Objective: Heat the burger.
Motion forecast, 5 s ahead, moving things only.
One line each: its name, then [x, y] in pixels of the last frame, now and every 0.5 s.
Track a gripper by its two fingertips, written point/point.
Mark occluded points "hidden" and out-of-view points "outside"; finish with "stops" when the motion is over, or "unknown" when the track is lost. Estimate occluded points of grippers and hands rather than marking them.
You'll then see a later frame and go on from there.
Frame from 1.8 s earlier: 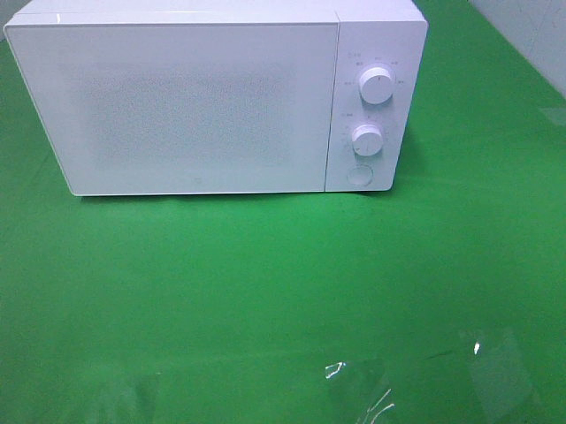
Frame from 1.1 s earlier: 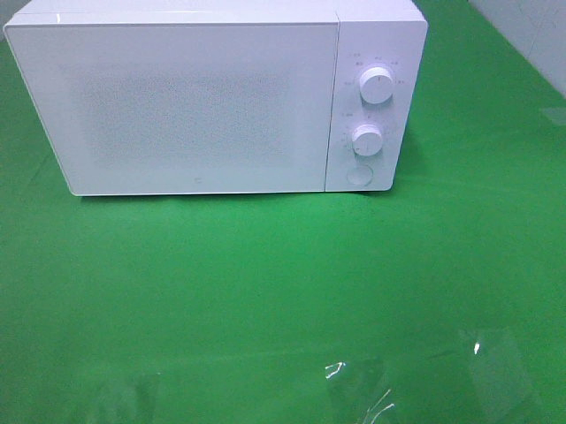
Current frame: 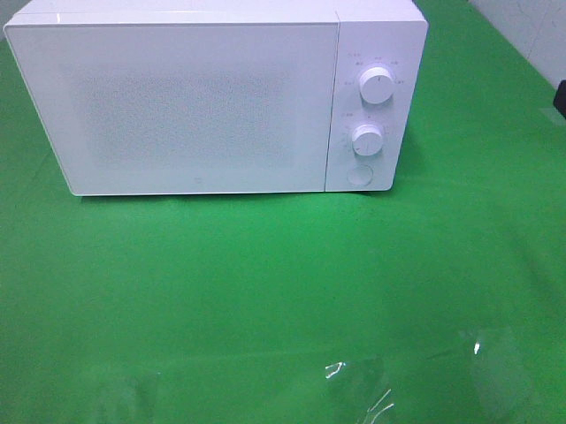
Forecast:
black robot gripper: outside [529, 109]/[534, 109] [453, 129]/[459, 129] [413, 145]/[419, 145] [373, 161]/[379, 161] [355, 169]/[360, 171] [367, 172]/[369, 177] [370, 181]/[370, 186] [369, 187]/[369, 192] [368, 196]/[368, 201] [364, 190]/[364, 195]

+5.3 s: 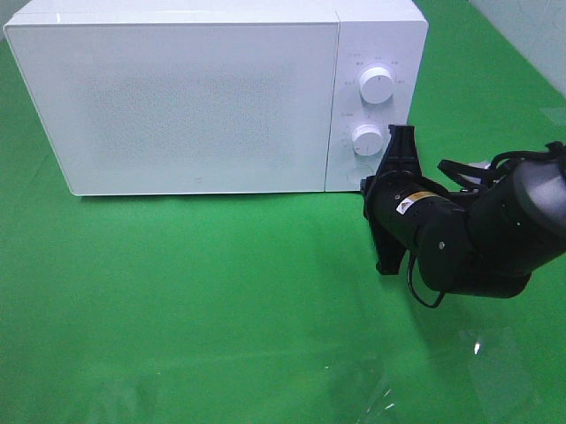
white microwave door: [184, 110] [184, 110] [184, 110] [184, 110] [184, 110] [180, 120] [156, 156] [110, 189] [95, 197] stops
black robot gripper: [363, 182]/[363, 187] [362, 176]/[362, 181] [361, 173]/[361, 178] [359, 173]/[359, 178] [358, 173]/[358, 178] [357, 173]/[357, 178] [356, 172]/[356, 178] [356, 172]/[356, 178] [358, 171]/[358, 176] [366, 172]/[366, 177] [363, 189]/[364, 195]

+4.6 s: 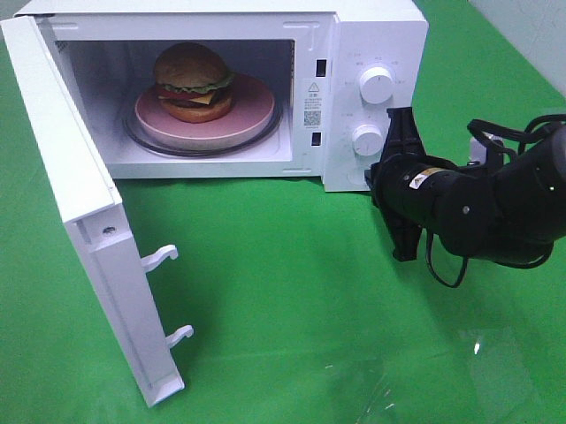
black robot gripper: [368, 172]/[368, 178] [362, 194]/[363, 200] [358, 221]/[360, 229] [362, 237]/[364, 246] [371, 210]/[371, 221] [378, 184]/[377, 201] [366, 158]/[364, 197] [329, 131]/[334, 194] [276, 121]/[280, 186] [243, 114]/[245, 175] [222, 123]/[220, 180]

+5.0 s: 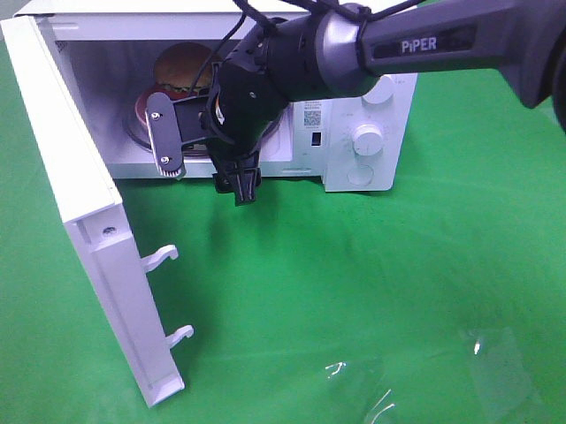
pink plate: [204, 111] [204, 111] [204, 111] [212, 115] [216, 123] [212, 135] [210, 128] [227, 146] [257, 147] [295, 149] [351, 158]
burger: [193, 82] [193, 82] [193, 82] [200, 84] [200, 91] [192, 101] [187, 92] [201, 113] [231, 109] [268, 105] [320, 109]
black robot gripper: [221, 124]/[218, 181] [220, 121]/[217, 173] [219, 129]/[218, 165] [225, 139]/[225, 157] [230, 150]/[230, 158] [232, 158]/[233, 166] [242, 149]/[244, 157] [272, 164]/[273, 172] [313, 167]/[316, 176] [366, 171]/[368, 181] [435, 183]/[437, 193]

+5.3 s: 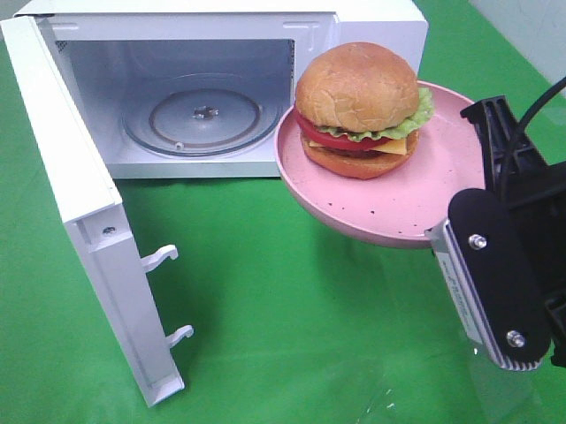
pink plate: [394, 163] [491, 164] [555, 164] hidden hidden hidden hidden [564, 300] stops
burger: [360, 110] [468, 112] [540, 113] hidden hidden hidden hidden hidden hidden hidden hidden
black robot gripper: [486, 187]/[489, 198] [534, 189]/[535, 199] [564, 201]/[564, 212] [564, 235]/[564, 246] [564, 269]/[564, 280] [563, 289]/[562, 303] [554, 283]/[550, 305] [545, 277]/[538, 308] outside outside outside

